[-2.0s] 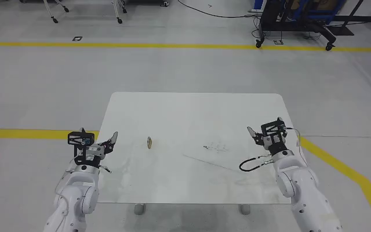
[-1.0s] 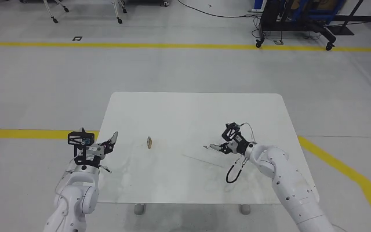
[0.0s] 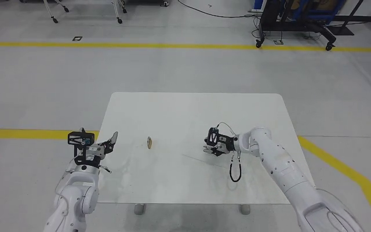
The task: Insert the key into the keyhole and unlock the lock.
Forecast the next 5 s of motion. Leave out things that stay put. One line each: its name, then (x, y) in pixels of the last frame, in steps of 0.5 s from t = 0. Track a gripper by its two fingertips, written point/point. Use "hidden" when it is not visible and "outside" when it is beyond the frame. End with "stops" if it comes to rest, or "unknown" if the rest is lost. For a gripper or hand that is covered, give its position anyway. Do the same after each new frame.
small silver key: (206, 147) (206, 146) (205, 146) (205, 146) (205, 146) (205, 146) (205, 146) (205, 143) (207, 132) (205, 128) (201, 125)
robot's left gripper: (85, 129)/(122, 134) (85, 129)/(122, 134) (85, 129)/(122, 134) (98, 124)/(134, 133) (166, 116)/(188, 141) (176, 122)/(192, 148) (174, 125)/(191, 149) (170, 116)/(190, 139) (153, 102)/(180, 123) (154, 102)/(180, 123) (161, 105)/(184, 110)
robot's right gripper: (204, 152)/(206, 141) (205, 146)/(205, 146) (204, 146)/(204, 145) (203, 146)/(203, 145) (203, 146)/(203, 145) (203, 146)/(203, 145) (203, 146)/(203, 145) (203, 146)/(203, 145) (203, 132)/(203, 132) (206, 126)/(206, 126) (203, 121)/(203, 121)

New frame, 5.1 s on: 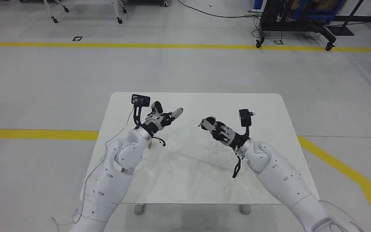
small silver key: (201, 124) (198, 121) (196, 119) (194, 117) (194, 116) (195, 115) (195, 116) (195, 116) (195, 116) (195, 118) (193, 121)
robot's left gripper: (161, 104)/(185, 111) (179, 111)/(184, 108) (189, 112)/(194, 112) (193, 114)/(196, 115) (194, 115)/(195, 115) (194, 114)/(194, 114) (193, 115)/(195, 115) (194, 116)/(196, 116) (195, 117)/(195, 117) (193, 114)/(193, 114) (190, 112)/(190, 112)
robot's right gripper: (202, 121)/(202, 121) (200, 118)/(200, 118) (194, 116)/(194, 116) (195, 115)/(195, 115) (194, 114)/(194, 114) (196, 115)/(196, 115) (197, 114)/(197, 114) (197, 114)/(197, 114) (196, 114)/(196, 114) (203, 115)/(197, 115) (201, 120)/(199, 117)

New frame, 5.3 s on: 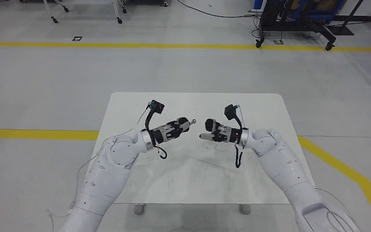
small silver key: (192, 122) (198, 136) (199, 138) (201, 139) (209, 132) stops
robot's left gripper: (191, 123)/(191, 123) (196, 137)/(196, 137) (200, 141)/(200, 141) (198, 135)/(198, 135) (187, 126)/(198, 140) (151, 119)/(173, 138) (139, 135)/(162, 147) (145, 140)/(154, 144) (150, 142)/(151, 143) (144, 138)/(157, 143) (148, 138)/(155, 142)
robot's right gripper: (201, 137)/(206, 123) (202, 144)/(204, 129) (200, 142)/(201, 135) (201, 137)/(201, 137) (210, 130)/(210, 130) stops

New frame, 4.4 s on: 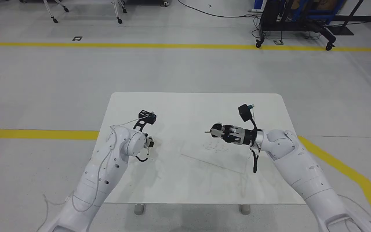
small silver key: (209, 132) (209, 132) (209, 132) (209, 132) (209, 132) (201, 120) (194, 108) (193, 111) (195, 109) (205, 106) (209, 106)
brass padlock: (150, 143) (150, 143) (151, 142) (168, 131) (182, 127) (188, 127) (195, 128) (184, 124) (184, 125) (189, 117) (191, 110)
robot's left gripper: (148, 140)/(153, 142) (145, 138)/(158, 143) (151, 139)/(151, 139) (171, 126)/(171, 126) (181, 125)/(182, 125) (194, 125)/(194, 125) (195, 126)/(195, 126) (188, 118)/(188, 118) (189, 119)/(189, 119) (196, 106)/(196, 106) (192, 104)/(192, 104)
robot's right gripper: (210, 130)/(210, 130) (210, 130)/(210, 130) (210, 130)/(210, 130) (210, 130)/(210, 130) (210, 130)/(210, 130) (207, 106)/(207, 106) (195, 107)/(195, 107) (195, 110)/(195, 110) (197, 108)/(197, 108) (214, 106)/(214, 106) (213, 104)/(213, 104)

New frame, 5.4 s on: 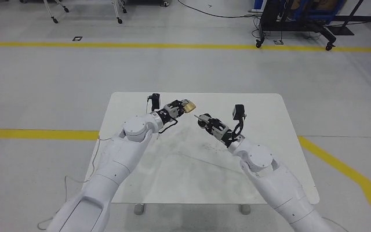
small silver key: (198, 117) (195, 114) (194, 113) (194, 110) (194, 108) (193, 108) (194, 110) (192, 110) stops
robot's right gripper: (200, 116)/(200, 116) (198, 112)/(198, 113) (196, 111)/(196, 111) (198, 105)/(198, 106) (197, 104)/(197, 104) (196, 105)/(196, 106) (196, 106)/(196, 106) (193, 101)/(201, 110) (192, 101)/(205, 114) (205, 103)/(200, 110) (190, 110)/(190, 110)

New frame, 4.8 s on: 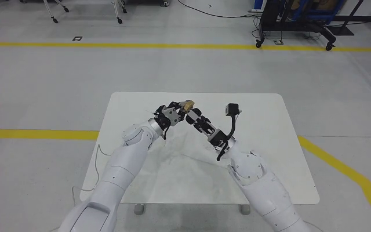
small silver key: (190, 110) (191, 110) (192, 110) (192, 108) (193, 108) (193, 108) (193, 109) (192, 110) (184, 113) (189, 115) (196, 121)
brass padlock: (188, 105) (188, 105) (190, 105) (189, 104) (189, 103) (190, 104) (190, 104) (190, 103) (188, 104) (192, 107) (198, 113)
robot's left gripper: (191, 101)/(191, 100) (192, 101)/(192, 101) (192, 100)/(192, 100) (193, 101)/(193, 100) (192, 97)/(192, 97) (193, 98)/(193, 98) (194, 98)/(194, 98) (193, 96)/(193, 96) (192, 95)/(191, 95) (195, 96)/(195, 96) (204, 110)/(204, 110)
robot's right gripper: (188, 111)/(188, 111) (190, 110)/(190, 110) (193, 110)/(193, 110) (194, 108)/(194, 108) (201, 107)/(196, 113) (196, 107)/(191, 114) (193, 110)/(193, 110) (199, 108)/(198, 109) (200, 108)/(200, 108) (201, 108)/(195, 117) (226, 105)/(214, 119)

